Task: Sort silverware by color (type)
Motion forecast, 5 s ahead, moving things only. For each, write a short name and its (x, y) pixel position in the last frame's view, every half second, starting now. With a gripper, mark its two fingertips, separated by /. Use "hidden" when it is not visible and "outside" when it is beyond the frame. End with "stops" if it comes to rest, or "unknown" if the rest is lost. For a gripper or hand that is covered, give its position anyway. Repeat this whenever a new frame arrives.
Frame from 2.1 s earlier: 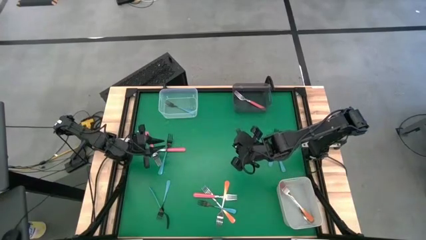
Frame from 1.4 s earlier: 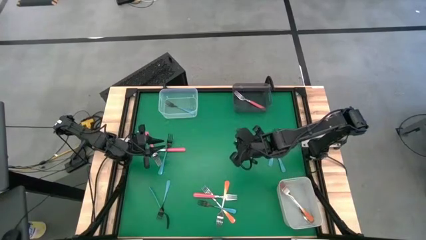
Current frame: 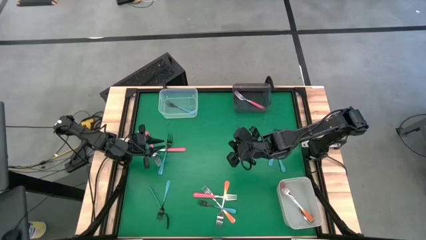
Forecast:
robot's left gripper: (164, 142)/(165, 146) (164, 142)/(165, 146) (164, 142)/(165, 146) (164, 142)/(165, 146) (164, 142)/(165, 146) (164, 142)/(165, 146) (164, 142)/(165, 146) (164, 142)/(165, 146) (164, 142)/(165, 146) (165, 141)/(165, 145) (163, 133)/(164, 135)
robot's right gripper: (228, 144)/(230, 143) (228, 144)/(230, 143) (228, 146)/(230, 145) (228, 148)/(230, 147) (249, 144)/(251, 142) (250, 145)/(252, 143) (230, 149)/(231, 147) (238, 145)/(239, 144) (249, 147)/(251, 146) (257, 151)/(258, 150) (247, 163)/(248, 161)

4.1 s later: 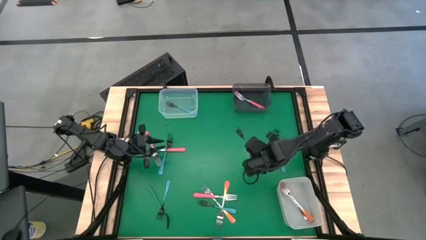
black fork with blue handle: (247, 141) (247, 141) (247, 141) (247, 141) (247, 141) (247, 141) (247, 141) (247, 141) (247, 141) (253, 140) (256, 139)
robot's left gripper: (164, 142)/(165, 146) (165, 140)/(165, 144) (162, 131)/(163, 134) (164, 136)/(165, 139) (166, 138)/(167, 141) (165, 135)/(166, 138) (163, 129)/(165, 133) (161, 125)/(163, 129) (162, 128)/(165, 131) (164, 130)/(166, 133) (165, 132)/(167, 136)
robot's right gripper: (253, 148)/(254, 147) (258, 150)/(260, 149) (244, 165)/(245, 163) (246, 161)/(247, 159) (248, 167)/(249, 165) (258, 158)/(259, 157) (251, 147)/(256, 141) (248, 143)/(252, 138) (238, 140)/(242, 136) (245, 142)/(249, 138) (244, 144)/(244, 144)

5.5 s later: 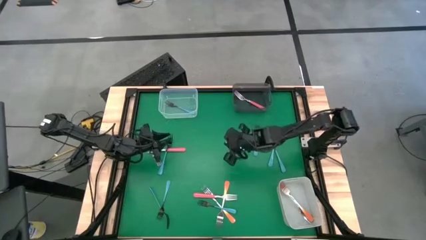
black fork with blue handle: (256, 139) (256, 139) (254, 139) (239, 140) (221, 140) (221, 138) (212, 131) (185, 112) (178, 109) (178, 113) (178, 113)
robot's left gripper: (171, 135)/(173, 139) (173, 136)/(177, 141) (173, 136)/(177, 141) (179, 139)/(181, 145) (195, 136)/(198, 146) (209, 125)/(212, 133) (212, 126)/(212, 126) (172, 95)/(172, 95) (163, 94)/(165, 94) (173, 102)/(178, 106) (185, 133)/(187, 140)
robot's right gripper: (224, 144)/(224, 144) (250, 135)/(256, 132) (253, 140)/(258, 138) (233, 141)/(233, 141) (216, 136)/(216, 136) (220, 136)/(220, 136) (219, 138)/(219, 137) (221, 148)/(225, 143) (220, 146)/(225, 141) (220, 154)/(224, 149) (242, 156)/(245, 153)

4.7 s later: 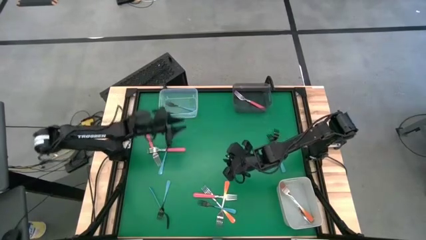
robot's left gripper: (184, 121)/(186, 127) (184, 133)/(186, 139) (178, 142)/(180, 147) (175, 142)/(178, 146) (178, 148)/(180, 154) (176, 152)/(178, 158) (172, 146)/(174, 152) (171, 146)/(172, 152) (176, 147)/(176, 154) (170, 150)/(170, 157) (175, 147)/(175, 148)
robot's right gripper: (223, 161)/(226, 157) (245, 157)/(247, 154) (241, 160)/(244, 157) (250, 158)/(252, 154) (251, 147)/(254, 144) (257, 145)/(260, 142) (257, 143)/(259, 140) (256, 144)/(259, 141) (258, 146)/(261, 143) (256, 147)/(259, 144) (247, 146)/(250, 143)

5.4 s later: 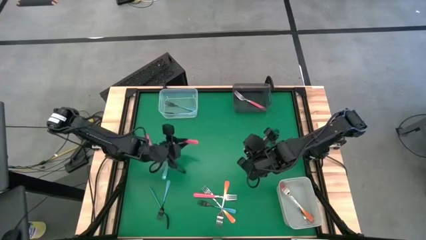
silver fork with pink handle: (178, 141) (190, 148) (202, 155) (203, 159) (208, 151) (212, 141) hidden hidden (251, 100) stops
black fork with blue handle: (168, 159) (170, 165) (172, 171) stops
robot's left gripper: (188, 140)/(188, 142) (197, 149)/(196, 150) (208, 163)/(208, 163) (209, 168)/(208, 168) (210, 166)/(210, 166) (206, 156)/(206, 159) (192, 151)/(193, 153) (181, 151)/(181, 152) (179, 149)/(181, 153) (176, 161)/(178, 165) (174, 164)/(176, 168)
robot's right gripper: (243, 142)/(246, 139) (219, 146)/(224, 139) (202, 155)/(204, 147) (199, 159)/(200, 152) (198, 156)/(199, 154) (228, 122)/(229, 121) (240, 98)/(240, 97) (247, 93)/(248, 91) (247, 99)/(250, 95) (231, 122)/(232, 119) (238, 134)/(239, 130)

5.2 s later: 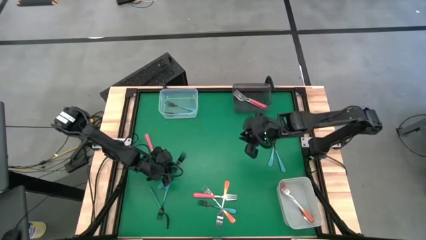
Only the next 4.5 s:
black fork with blue handle: (172, 171) (171, 169) (180, 158) (188, 151) (189, 154) (189, 152) (190, 149) (191, 148) (193, 148) (204, 149)
robot's left gripper: (175, 165)/(177, 169) (177, 164)/(177, 164) (190, 153)/(190, 153) (192, 145)/(192, 145) (192, 153)/(192, 153) (193, 150)/(193, 150) (194, 145)/(194, 145) (194, 144)/(194, 144) (196, 141)/(196, 142) (185, 135)/(186, 139)
robot's right gripper: (239, 139)/(240, 135) (230, 148)/(232, 144) (206, 156)/(208, 153) (194, 157)/(195, 153) (188, 160)/(189, 154) (187, 155)/(188, 147) (188, 152)/(188, 151) (187, 153)/(188, 146) (187, 146)/(188, 146) (202, 151)/(202, 151)

